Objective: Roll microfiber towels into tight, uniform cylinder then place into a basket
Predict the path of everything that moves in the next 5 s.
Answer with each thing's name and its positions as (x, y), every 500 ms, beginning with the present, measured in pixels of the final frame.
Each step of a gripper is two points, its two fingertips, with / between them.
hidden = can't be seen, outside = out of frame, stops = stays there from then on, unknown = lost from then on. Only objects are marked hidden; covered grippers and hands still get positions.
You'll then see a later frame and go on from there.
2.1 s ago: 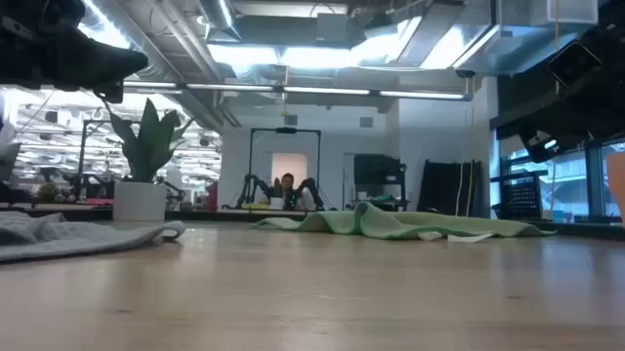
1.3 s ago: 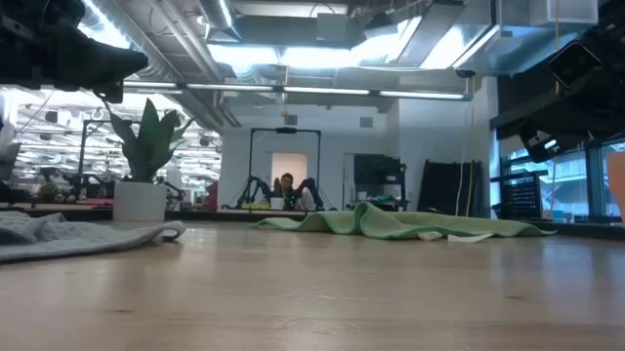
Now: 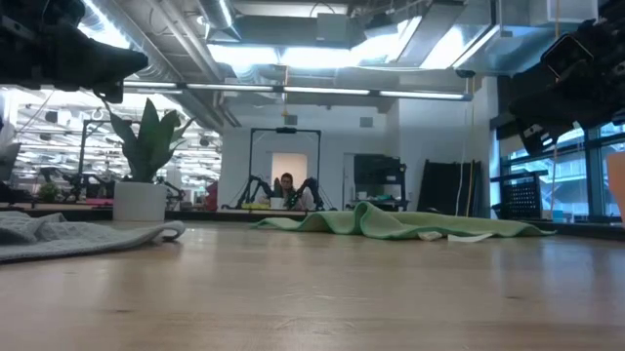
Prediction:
robot's left gripper: (145, 60)/(143, 59) outside (177, 9)/(177, 8) (208, 73)/(208, 72) (218, 83)/(218, 83) (244, 95)/(246, 89) (246, 173)/(248, 173) (260, 212)/(262, 213) (260, 216)/(262, 217) (259, 229)/(261, 231) (259, 231)/(260, 231)
robot's right gripper: (513, 105)/(511, 106) (498, 97)/(497, 98) (493, 39)/(493, 39) outside/(485, 0) outside outside outside outside outside (470, 2)/(470, 3) (470, 2)/(470, 3)

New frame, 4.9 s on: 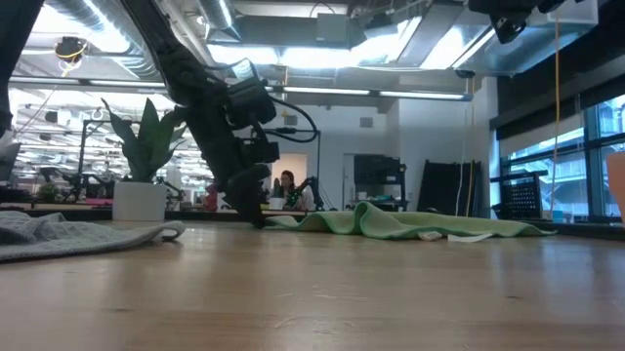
green microfiber towel: (400, 222) (399, 222) (382, 218) (361, 216) (355, 215) (354, 216) (353, 216) (355, 214) (354, 193) (326, 144) (307, 128)
robot's left gripper: (259, 231)/(260, 231) (264, 216)/(264, 216) (264, 170)/(264, 170) (248, 144)/(248, 144) (245, 145)/(245, 145) (242, 146)/(242, 146) (242, 147)/(242, 147) (242, 147)/(242, 147) (226, 117)/(226, 117) (222, 43)/(222, 43) (214, 5)/(214, 5)
robot's right gripper: (470, 2)/(470, 3) (470, 3)/(470, 3) (464, 15)/(464, 16) (437, 27)/(437, 28) (451, 95)/(440, 103) (437, 193)/(422, 193) (443, 256)/(428, 251) (432, 255)/(431, 254) (397, 146)/(397, 146) (400, 61)/(400, 61) (405, 37)/(405, 37)

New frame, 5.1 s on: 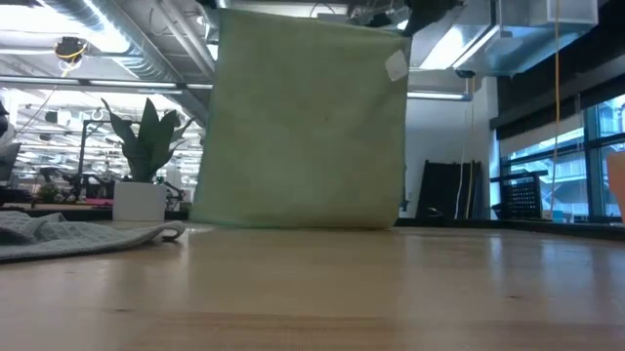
green microfiber towel: (304, 126) (318, 133) (325, 132) (328, 129) (338, 130) (329, 127) (329, 139) (331, 138) (331, 127) (337, 126) (343, 124)
robot's left gripper: (213, 6)/(213, 6) (236, 28)/(236, 28) (243, 13)/(243, 13) (236, 2)/(236, 2) (251, 2)/(251, 2) outside (244, 28)/(244, 28) (246, 18)/(246, 18) outside outside (256, 17)/(256, 17)
robot's right gripper: (405, 39)/(405, 39) (394, 42)/(394, 42) (396, 18)/(396, 18) (417, 31)/(417, 31) (403, 22)/(403, 22) (398, 17)/(398, 17) (407, 49)/(407, 49) (421, 62)/(421, 62) (415, 18)/(415, 18) (418, 24)/(418, 24) (419, 31)/(419, 31)

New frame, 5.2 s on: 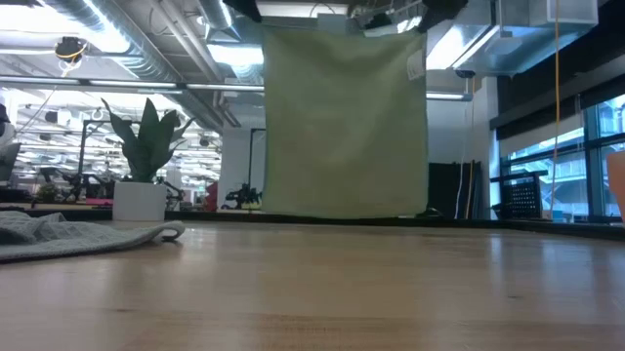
green microfiber towel: (345, 124) (350, 134) (345, 145) (335, 160) (336, 184) (343, 193) (346, 205) (351, 210) (346, 215) (338, 220) (343, 224)
robot's left gripper: (260, 17)/(260, 17) (251, 30)/(251, 30) (239, 21)/(239, 21) (218, 53)/(218, 53) (198, 116)/(198, 116) (215, 135)/(215, 135) (227, 158)/(227, 158) (234, 168)/(234, 168) (243, 167)/(243, 167) (246, 165)/(247, 165) (247, 167)/(250, 167)
robot's right gripper: (418, 33)/(418, 33) (433, 48)/(433, 48) (445, 76)/(445, 76) (454, 103)/(454, 103) (466, 137)/(466, 137) (456, 147)/(456, 147) (442, 167)/(442, 167) (431, 167)/(431, 167) (425, 183)/(425, 183) (421, 184)/(422, 181) (407, 172)/(408, 173)

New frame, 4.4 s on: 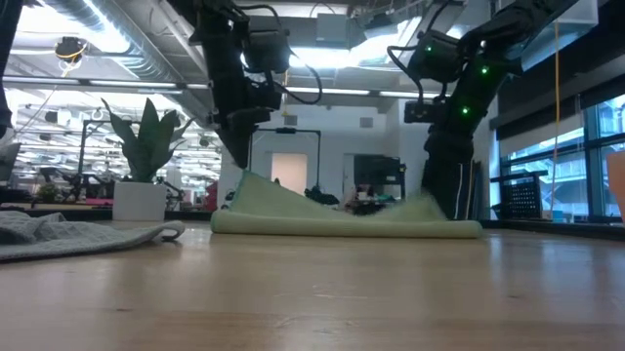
green microfiber towel: (337, 219) (342, 224) (345, 226) (347, 227) (350, 228) (350, 229) (350, 230) (347, 231) (343, 232) (339, 233) (336, 233)
robot's left gripper: (245, 166)/(245, 166) (244, 165)/(248, 166) (256, 191)/(258, 190) (241, 228)/(243, 229) (242, 235)/(244, 235) (263, 203)/(266, 200) (246, 210)/(250, 210) (239, 232)/(241, 232) (248, 222)/(250, 221) (253, 209)/(255, 208) (247, 232)/(248, 233)
robot's right gripper: (423, 184)/(424, 182) (413, 178)/(415, 175) (434, 187)/(433, 193) (457, 221)/(457, 221) (445, 217)/(447, 215) (413, 185)/(412, 188) (454, 216)/(449, 220) (455, 232)/(455, 231) (425, 205)/(426, 206) (409, 180)/(404, 185) (416, 240)/(412, 242)

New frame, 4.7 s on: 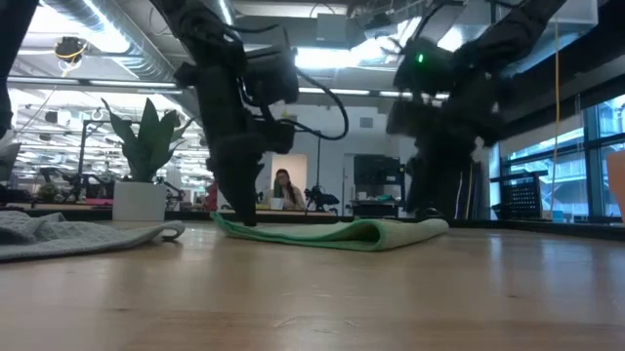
green microfiber towel: (337, 233) (336, 233) (335, 232) (335, 232) (335, 232) (334, 232) (331, 231) (329, 230) (324, 230) stops
robot's left gripper: (252, 225)/(254, 225) (248, 233)/(248, 233) (254, 227)/(255, 228) (259, 190)/(259, 190) (254, 189)/(253, 189) (253, 190)/(252, 189) (253, 190)/(252, 189) (252, 190)/(250, 190) (255, 186)/(250, 186) (265, 189)/(260, 189) (261, 229)/(255, 232)
robot's right gripper: (413, 211)/(408, 216) (414, 238)/(409, 239) (393, 212)/(390, 213) (418, 144)/(406, 152) (438, 185)/(418, 186) (433, 211)/(406, 209) (439, 244)/(407, 238) (422, 247)/(404, 242) (399, 241)/(398, 241) (394, 240)/(393, 239) (394, 240)/(393, 239)

